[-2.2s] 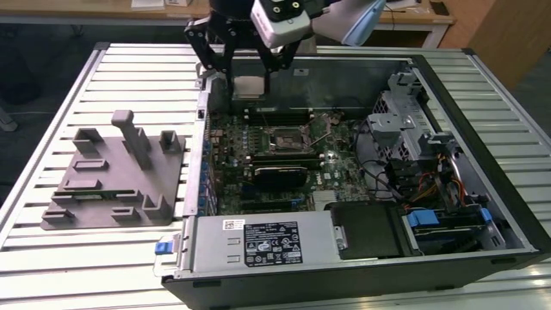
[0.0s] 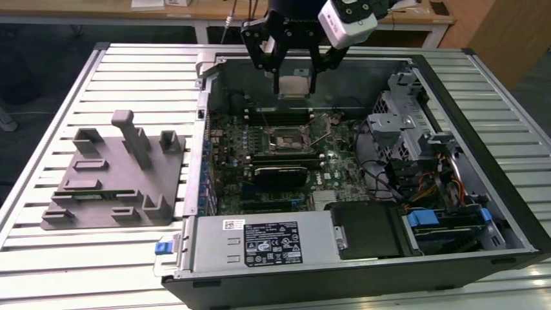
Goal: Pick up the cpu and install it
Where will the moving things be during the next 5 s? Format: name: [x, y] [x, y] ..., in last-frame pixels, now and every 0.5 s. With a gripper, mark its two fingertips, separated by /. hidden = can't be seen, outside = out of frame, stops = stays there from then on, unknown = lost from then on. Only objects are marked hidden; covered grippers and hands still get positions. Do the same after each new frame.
square silver CPU: [294, 86] [294, 89] [293, 91] [293, 92] [293, 93] [292, 94] [292, 96] [292, 97] stops
gripper: [308, 96]/[279, 96] [308, 96]/[279, 96] [308, 100]/[279, 101] [307, 104]/[279, 105] [306, 106]/[278, 106] [306, 106]/[279, 106] [304, 104]/[278, 104] [303, 102]/[277, 102] [301, 102]/[277, 102] [302, 104]/[277, 104] [302, 108]/[278, 108]

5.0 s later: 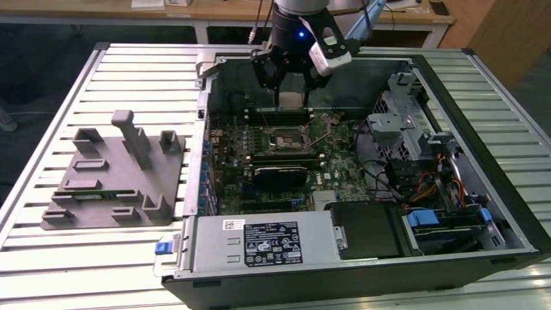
square silver CPU: [291, 101] [290, 105] [290, 108] [290, 111] [290, 114] stops
gripper: [302, 108]/[278, 108] [302, 111]/[278, 111] [301, 115]/[278, 115] [300, 118]/[278, 118] [300, 121]/[277, 121] stops

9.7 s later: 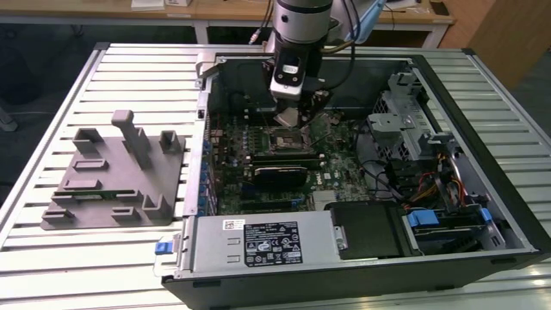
gripper: [299, 130]/[283, 118] [299, 130]/[283, 118] [298, 131]/[284, 118] [297, 131]/[284, 117] [296, 132]/[285, 118] [295, 133]/[286, 118] [294, 134]/[287, 118] [293, 134]/[287, 118] [292, 136]/[288, 119] [291, 138]/[288, 122] [291, 141]/[288, 125]

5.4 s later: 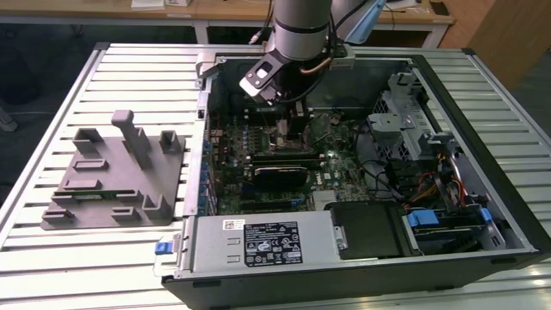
square silver CPU: [290, 127] [291, 129] [291, 131] [291, 132] [291, 133] [290, 135] [290, 136] stops

